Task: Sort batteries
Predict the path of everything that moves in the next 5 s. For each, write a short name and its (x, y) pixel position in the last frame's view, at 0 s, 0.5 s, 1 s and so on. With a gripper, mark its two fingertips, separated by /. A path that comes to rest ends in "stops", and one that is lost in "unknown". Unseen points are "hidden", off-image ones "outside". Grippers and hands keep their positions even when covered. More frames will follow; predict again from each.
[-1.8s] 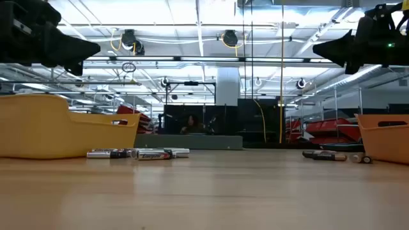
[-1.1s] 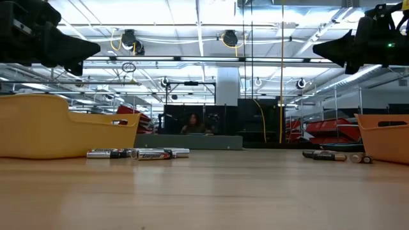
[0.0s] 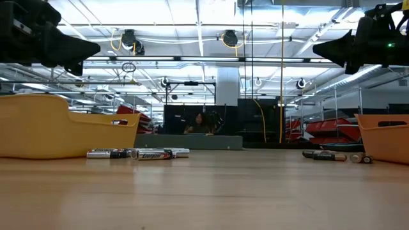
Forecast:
robot's left gripper: (98, 49)/(97, 48) (98, 49)/(97, 48) (98, 49)/(97, 48) (98, 49)/(97, 48) (98, 49)/(97, 48) (105, 52)/(104, 51) (106, 54)/(106, 52) (104, 52)/(104, 51) (112, 50)/(112, 49) (115, 45)/(115, 44) (115, 40)/(115, 39)
robot's right gripper: (313, 47)/(313, 49) (313, 47)/(313, 49) (313, 47)/(313, 49) (313, 46)/(313, 49) (311, 52)/(310, 55) (306, 67)/(306, 70) (306, 65)/(306, 67) (298, 65)/(298, 67) (272, 86)/(273, 88) (292, 116)/(293, 116) (304, 135)/(309, 134)

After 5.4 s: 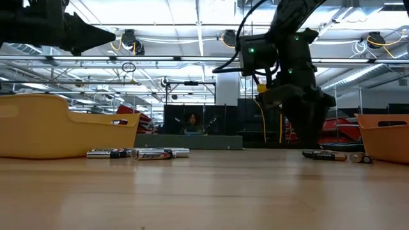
orange basket: (408, 134) (408, 134) (408, 134) (408, 134) (408, 134) (405, 134) (385, 131) (380, 132) stops
black and copper battery: (327, 154) (333, 154) (339, 155) (347, 155) (354, 155) (347, 154) (303, 154) (264, 154) (245, 153) (241, 153) (260, 153)
thin black and copper battery: (330, 157) (330, 157) (330, 157) (329, 157) (329, 157) (326, 157) (312, 156) (300, 156) stops
black and copper battery: (357, 158) (357, 158) (359, 158) (362, 158) (366, 158) (360, 158) (333, 157) (321, 157) stops
thin black and copper battery: (367, 159) (368, 159) (371, 159) (375, 159) (378, 160) (373, 160) (346, 159) (333, 158) stops
robot's left gripper: (115, 37)/(115, 36) (115, 37)/(115, 36) (115, 37)/(115, 36) (115, 43)/(115, 42) (115, 48)/(115, 47) (115, 46)/(115, 45) (115, 46)/(115, 46) (115, 46)/(115, 46) (115, 51)/(114, 50) stops
robot's right gripper: (306, 147)/(314, 146) (304, 159)/(312, 158) (303, 159)/(304, 159) (333, 89)/(334, 89) outside (387, 154)/(393, 151) (341, 153)/(347, 152) (276, 90)/(283, 91) (223, 149)/(230, 146) (219, 144)/(226, 141) (262, 139)/(270, 136)

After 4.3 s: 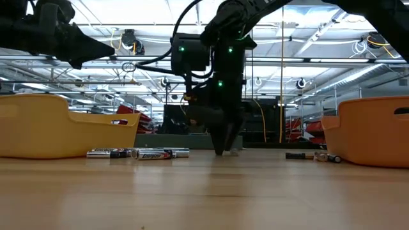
black and copper battery: (233, 153) (253, 153) (272, 154) (284, 154) (284, 154) (285, 154) (284, 144) (281, 104) hidden hidden hidden
robot's left gripper: (114, 51)/(114, 51) (114, 53)/(114, 52) (112, 51)/(111, 50) (112, 49)/(112, 48) (113, 49)/(113, 48) (113, 51)/(113, 50) (113, 52)/(113, 51) (113, 54)/(112, 53) (113, 60)/(112, 55) (114, 69)/(113, 64) (125, 67)/(124, 63)
robot's right gripper: (220, 157)/(227, 153) (256, 128)/(263, 125) (270, 134)/(279, 133) (282, 138)/(289, 138) (288, 138)/(276, 136) (292, 155)/(279, 152) (288, 162)/(286, 162) (318, 90)/(317, 91) (395, 127)/(393, 127) (408, 152)/(402, 150) (315, 95)/(316, 95)

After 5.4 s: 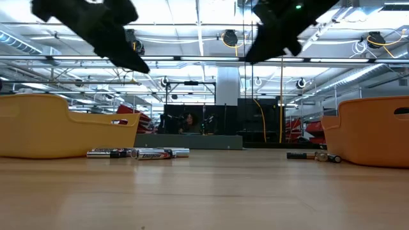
silver Energizer battery: (155, 155) (155, 155) (155, 155) (155, 155) (157, 155) (160, 152) (162, 149) (160, 139) (158, 129) (156, 122) hidden
robot's left gripper: (150, 72)/(148, 69) (153, 95)/(149, 93) (159, 120)/(155, 119) (158, 145)/(155, 149) (154, 158)/(152, 163) (153, 167)/(152, 169) (157, 167)/(156, 169) (159, 164)/(158, 166) (158, 141)/(157, 143) (121, 104)/(120, 104) (73, 109)/(68, 113)
robot's right gripper: (244, 60)/(248, 62) (214, 87)/(217, 87) (222, 64)/(226, 64) (233, 55)/(236, 55) (236, 55)/(239, 54) (250, 53)/(253, 52) (242, 54)/(244, 54) (240, 60)/(242, 60) (240, 61)/(243, 61) (230, 60)/(232, 61) (227, 72)/(229, 73)

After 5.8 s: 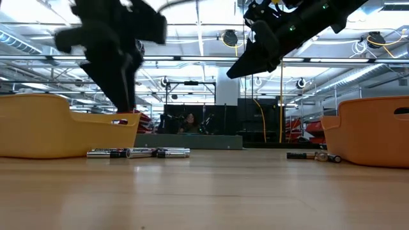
yellow basket: (61, 128) (60, 128) (55, 127) (50, 128) stops
robot's left gripper: (134, 111)/(128, 114) (141, 132)/(137, 135) (111, 134)/(106, 138) (121, 118)/(117, 124) (120, 105)/(115, 109) (112, 107)/(106, 110) (124, 113)/(119, 113) (134, 125)/(128, 127) (153, 131)/(153, 133) (144, 134)/(142, 134) (136, 141)/(132, 142)
robot's right gripper: (227, 75)/(228, 76) (227, 75)/(229, 76) (229, 64)/(231, 66) (223, 24)/(225, 27) (222, 21)/(225, 25) (222, 10)/(225, 14) (222, 4)/(225, 8) (242, 31)/(244, 32) (247, 38)/(250, 38) (249, 44)/(251, 44) (248, 45)/(251, 45)

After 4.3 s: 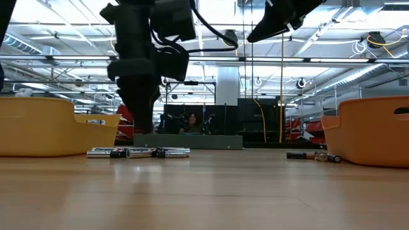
silver Energizer battery: (142, 153) (142, 153) (145, 153) (151, 153) stops
robot's left gripper: (149, 134)/(147, 134) (138, 133)/(134, 133) (138, 150)/(135, 153) (136, 150)/(134, 152) (172, 127)/(170, 130) (179, 132)/(176, 132) (179, 144)/(175, 147) (171, 153)/(167, 156) (169, 156)/(168, 157) (172, 130)/(172, 130) (120, 104)/(120, 104)
robot's right gripper: (248, 40)/(251, 41) (248, 46)/(251, 45) (248, 45)/(251, 45) (248, 45)/(251, 45) (243, 53)/(246, 52) (244, 53)/(247, 52) (245, 53)/(247, 52) (244, 53)/(247, 52) (243, 51)/(245, 50) (244, 53)/(247, 52) (249, 57)/(251, 57)

